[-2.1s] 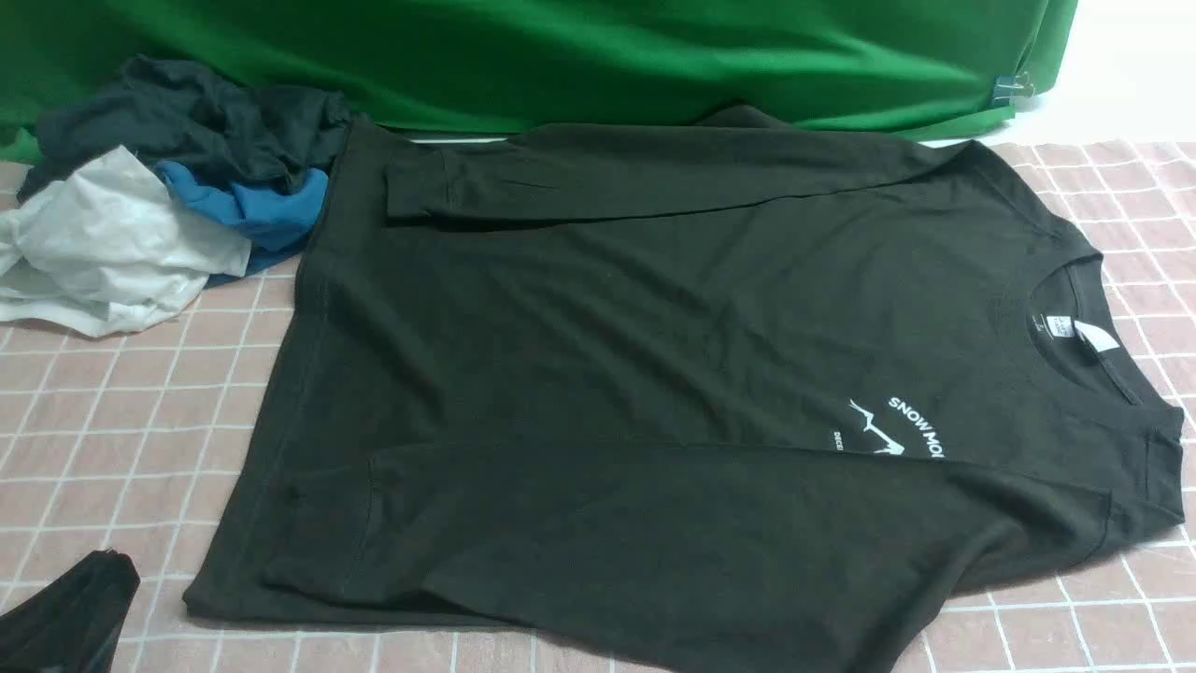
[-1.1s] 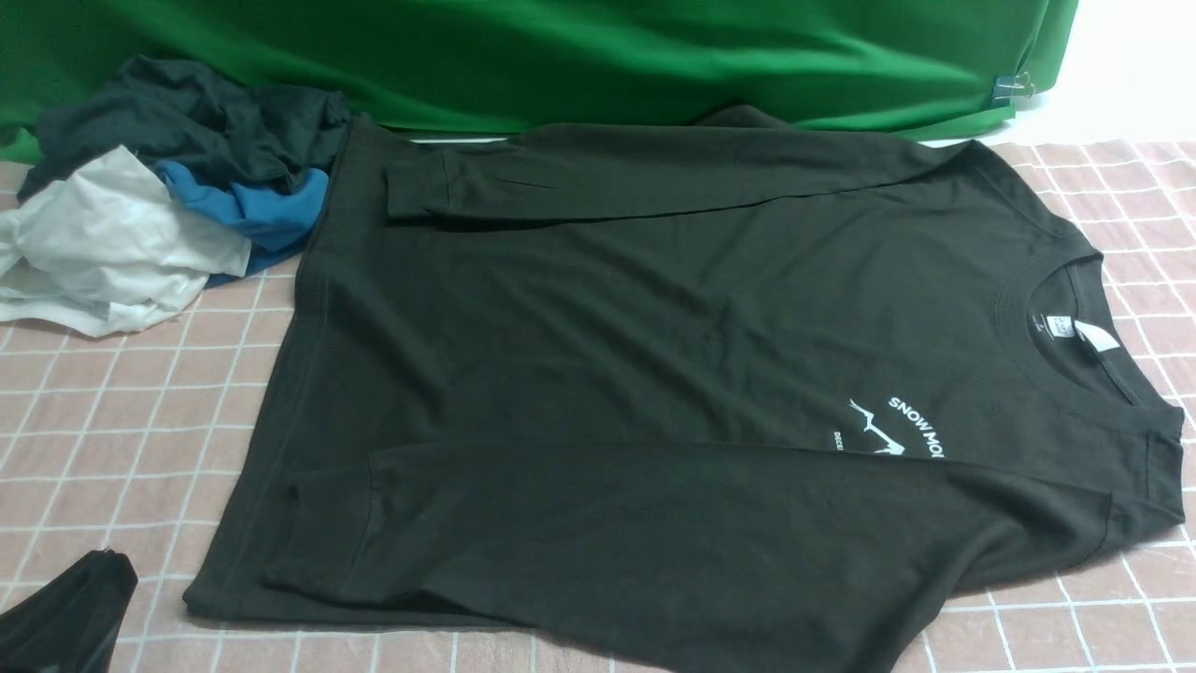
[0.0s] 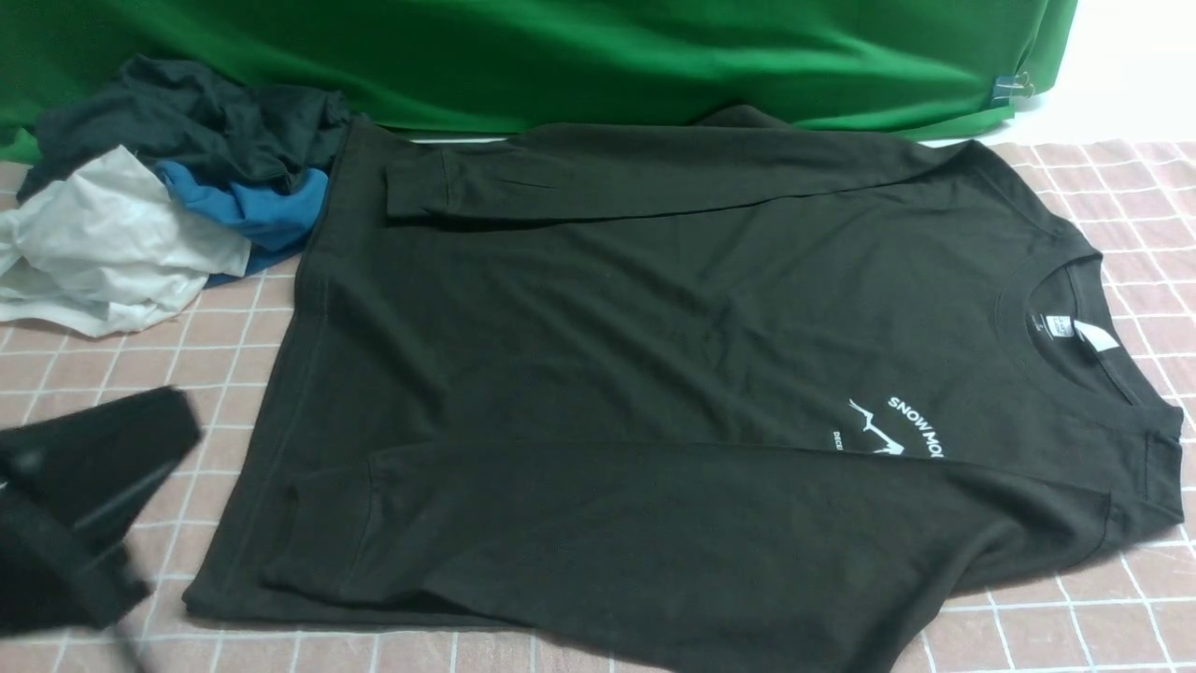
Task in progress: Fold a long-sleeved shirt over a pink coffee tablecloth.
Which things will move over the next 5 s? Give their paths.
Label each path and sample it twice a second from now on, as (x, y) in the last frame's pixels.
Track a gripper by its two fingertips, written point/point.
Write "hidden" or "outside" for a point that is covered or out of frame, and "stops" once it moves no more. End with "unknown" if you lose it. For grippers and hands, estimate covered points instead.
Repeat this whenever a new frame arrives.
robot's left gripper: (171, 415)/(175, 416) (224, 373)/(227, 373) (312, 431)/(315, 432) (350, 437)/(353, 438) (352, 514)/(354, 515) (337, 426)/(364, 448) (320, 462)/(350, 494) (327, 473)/(330, 476) (327, 337)/(329, 340) (339, 255)/(342, 258) (341, 279)/(350, 287)
robot's right gripper: outside outside outside outside (1176, 622)/outside (1170, 645)/outside outside/(1190, 583) (1140, 634)/(1177, 545) (1134, 612)/(1173, 524) stops

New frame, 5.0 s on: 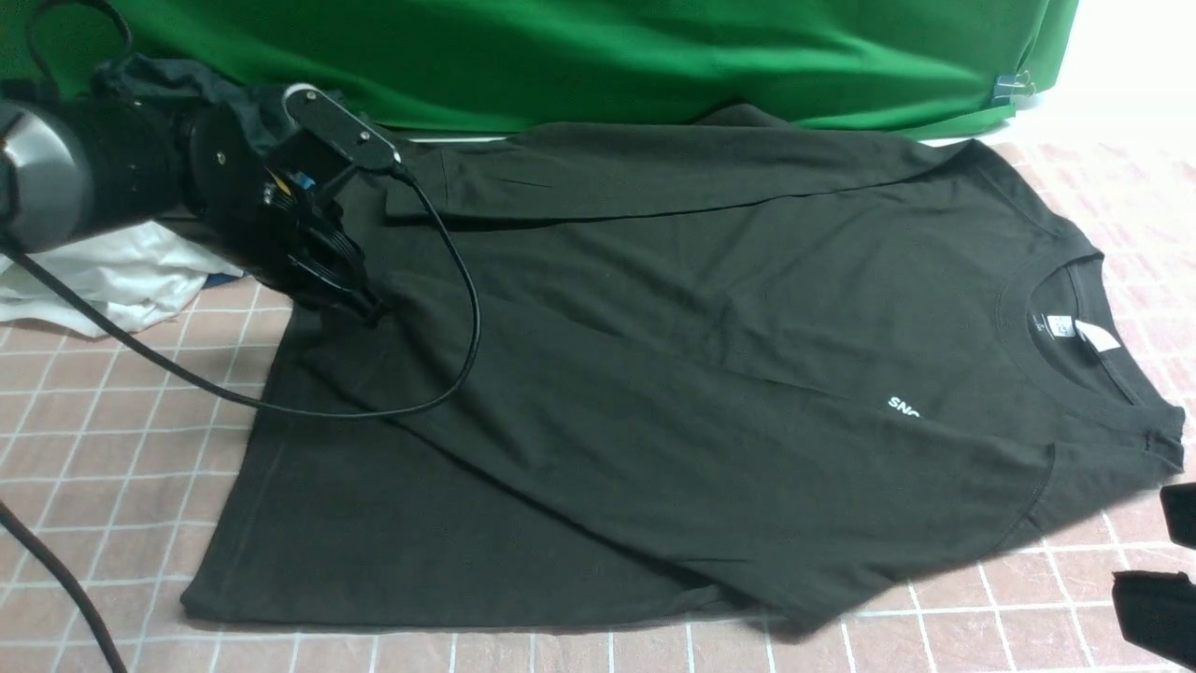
robot's left gripper: (341, 279)/(350, 287) (301, 246)/(372, 283) (351, 209)/(354, 212) (422, 182)/(432, 200) (432, 186)/(443, 230) (447, 196)/(450, 208) (405, 179)/(407, 184) (374, 304)/(378, 314) (368, 360)/(392, 416) (284, 554)/(291, 598) (250, 545)/(246, 615)
robot's right gripper: (1132, 605)/(1173, 525) (1138, 578)/(1186, 518) (1178, 412)/(1182, 408) (1176, 298)/(1179, 296) (1189, 339)/(1193, 336) (1181, 344)/(1185, 342) (1171, 354)/(1174, 351) (1165, 354)/(1170, 350) (1151, 391)/(1156, 386) (1133, 434)/(1138, 427) (1120, 440)/(1126, 431)

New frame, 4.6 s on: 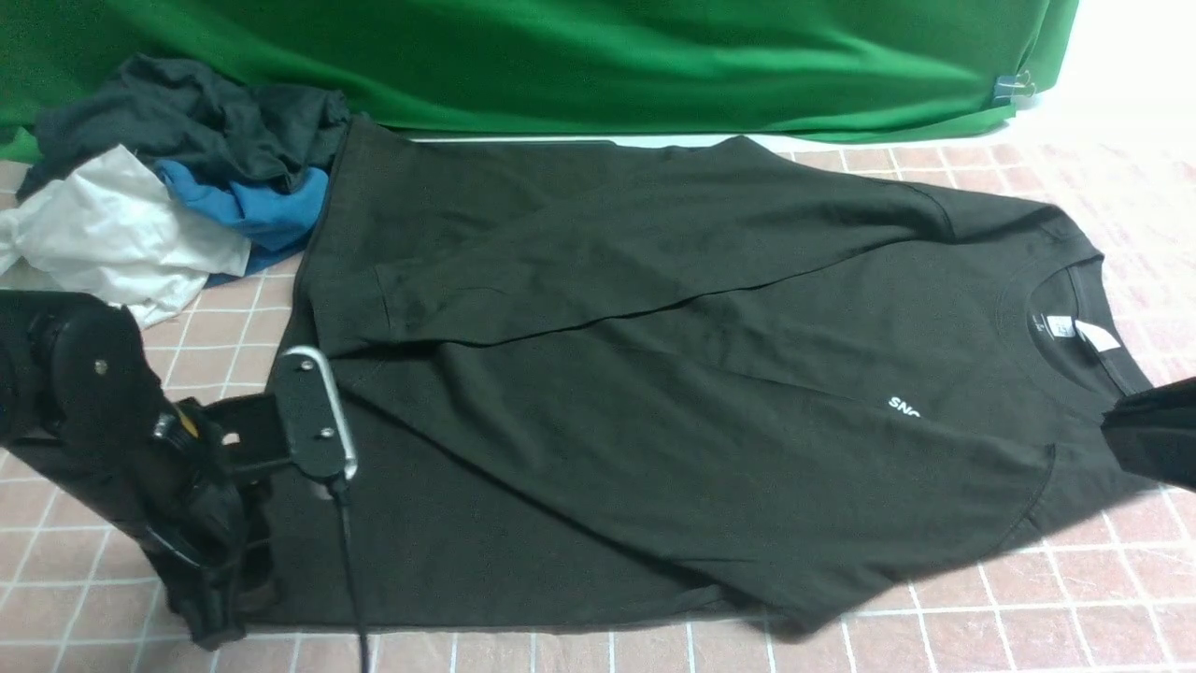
black long-sleeved shirt: (663, 381) (663, 381) (664, 381) (666, 380) (668, 378) (671, 377) (676, 374) (679, 373) (680, 370) (680, 368) (712, 394)
robot's left gripper: (260, 538)/(271, 594) (247, 561)/(241, 629) (247, 562)/(239, 629) (249, 570)/(236, 639) (243, 543)/(239, 574) (220, 559)/(220, 565) (254, 509)/(257, 515) (273, 465)/(276, 470) stops
robot's right gripper: (1132, 435)/(1137, 428) (1112, 436)/(1119, 427) (1106, 438)/(1114, 426) (1102, 428)/(1110, 416) (1101, 426)/(1110, 415) (1078, 418)/(1086, 406) (1009, 456)/(1012, 450) (1015, 575)/(1018, 501) (1014, 564)/(1011, 502) (999, 521)/(998, 512) (1025, 518)/(1025, 513)

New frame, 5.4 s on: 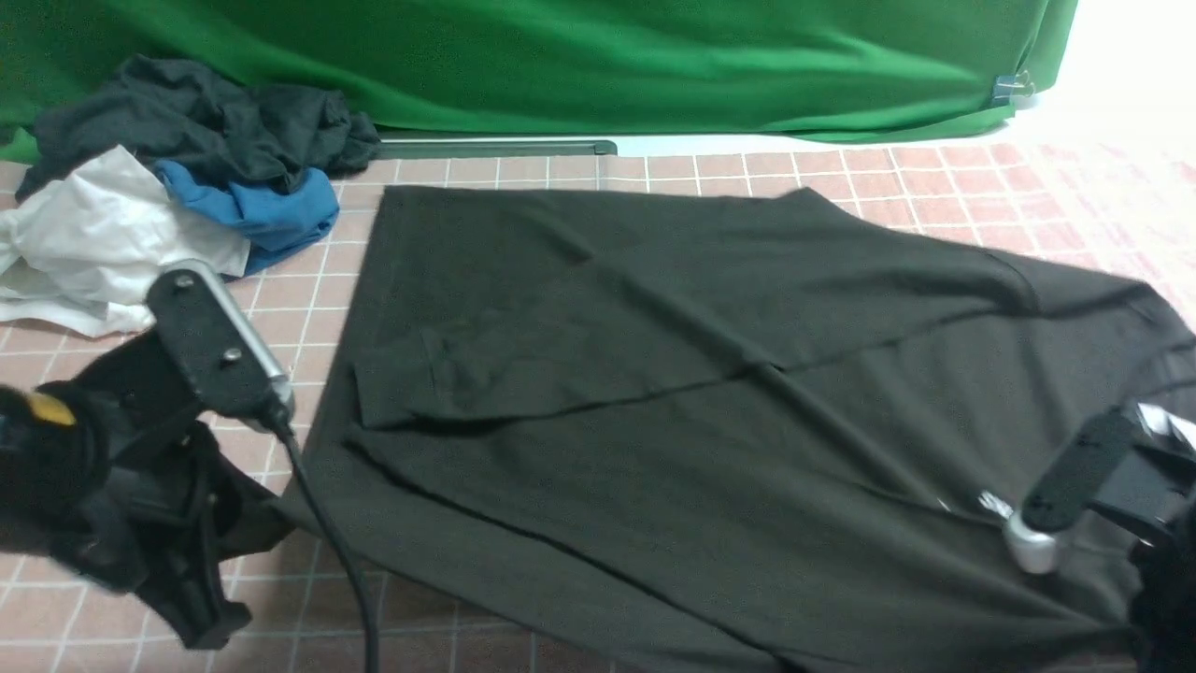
black long-sleeved shirt: (751, 424) (744, 400) (733, 353) (738, 302) stops
robot's left gripper: (270, 517)/(273, 523) (250, 388)/(255, 393) (332, 242)/(336, 246) (342, 180)/(346, 182) (350, 175)/(357, 180) (330, 123)/(384, 144) (471, 171)/(473, 172) (503, 329)/(505, 330) (407, 408)/(409, 410) (398, 396)/(400, 398) (399, 394)/(400, 396)
robot's right gripper: (1157, 651)/(1159, 646) (1098, 506)/(1102, 502) (1029, 308)/(1033, 305) (996, 190)/(1000, 188) (977, 217)/(998, 203) (881, 221)/(888, 218) (804, 266)/(806, 265) (831, 134)/(834, 134) (1072, 155)/(1080, 155) (1106, 257)/(1160, 262) (1063, 293)/(1114, 299)

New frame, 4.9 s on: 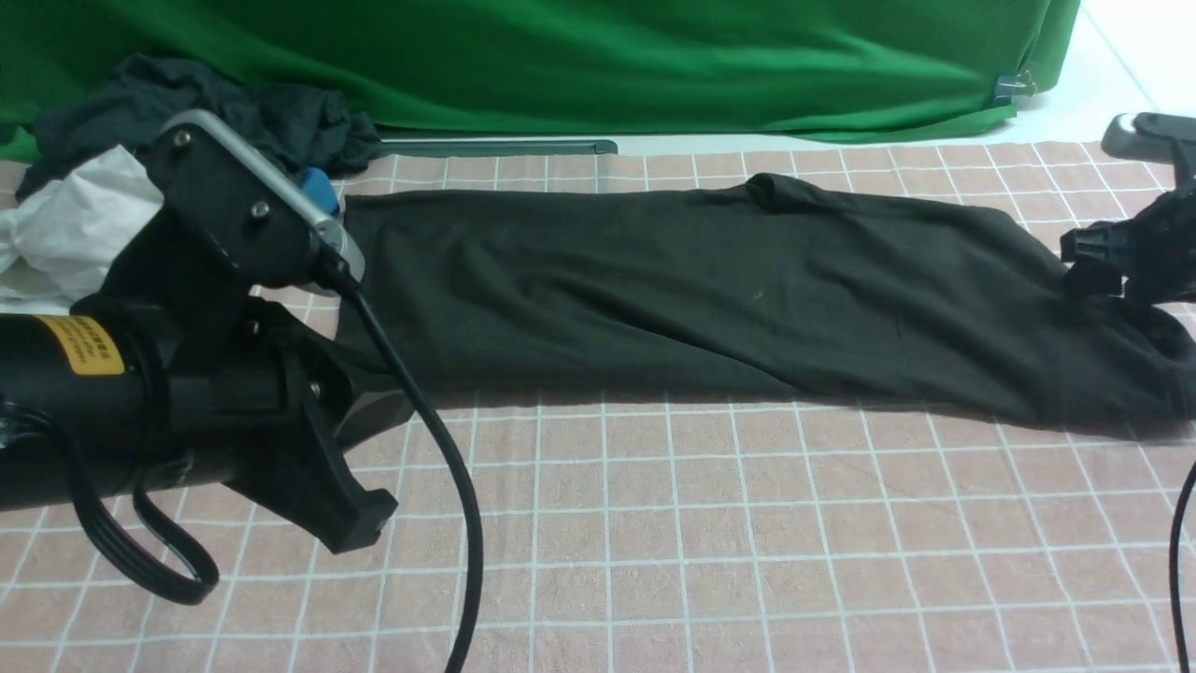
robot's left gripper: (399, 395)/(400, 397) (399, 397)/(401, 399) (399, 397)/(401, 399) (399, 397)/(401, 399) (399, 397)/(401, 399) (400, 397)/(402, 399) (407, 401)/(409, 403) (409, 401)/(411, 403) (409, 401)/(411, 403) (411, 405)/(413, 407) (428, 364)/(430, 366)
robot's right gripper: (1069, 290)/(1121, 296) (1070, 297)/(1097, 300) (1061, 287)/(1122, 293) (1065, 279)/(1124, 282) (1070, 324)/(1131, 329) (1079, 321)/(1136, 328) (1099, 329)/(1111, 330) (1141, 281)/(1148, 281) (1128, 262)/(1168, 261) (1125, 310)/outside (1130, 321)/(1181, 331)

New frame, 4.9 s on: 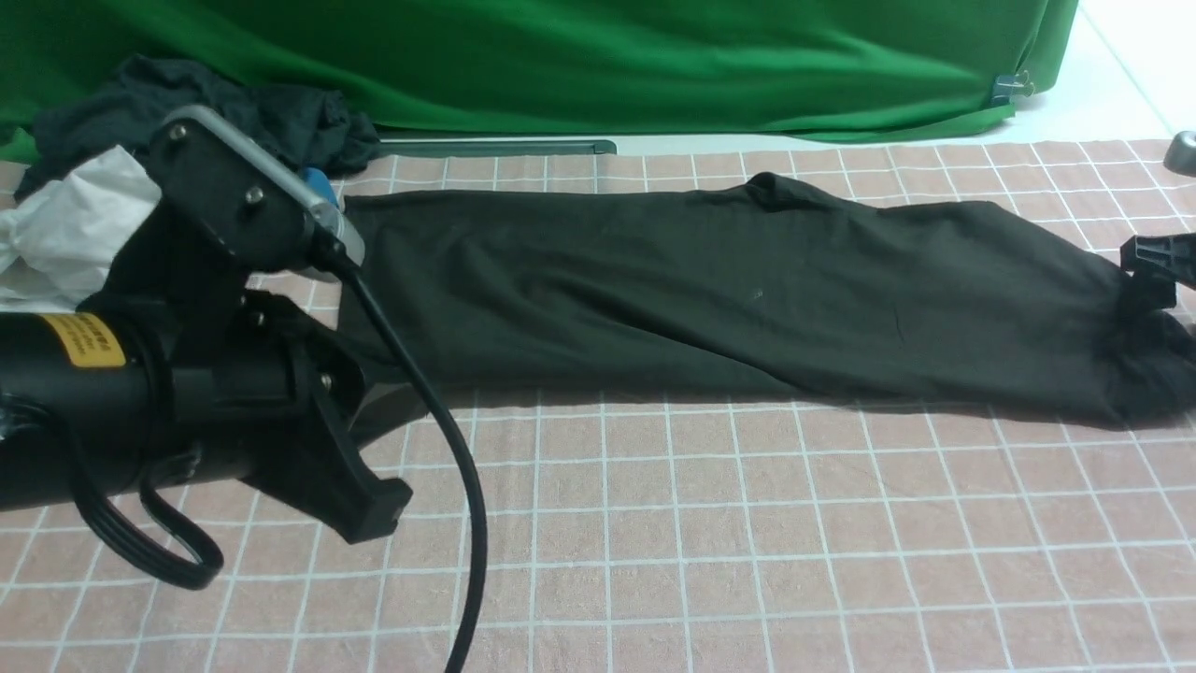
black long-sleeved shirt: (746, 299) (751, 301) (789, 293) (704, 272) (674, 275) (643, 278) (618, 282) (614, 291) stops
robot's left gripper: (417, 389)/(419, 391) (418, 295)/(421, 298) (352, 283)/(355, 286) (351, 282)/(354, 285) (347, 285)/(350, 288) (347, 286)/(350, 289) (347, 286)/(350, 289) (348, 292)/(351, 295) stops
robot's right gripper: (1122, 319)/(1188, 333) (1168, 311)/(1176, 312) outside outside (628, 43)/(635, 46) (587, 54)/(594, 57) (519, 108)/(526, 111) (413, 70)/(474, 98) (651, 199)/(654, 198) (522, 337)/(524, 337) (467, 321)/(469, 321)

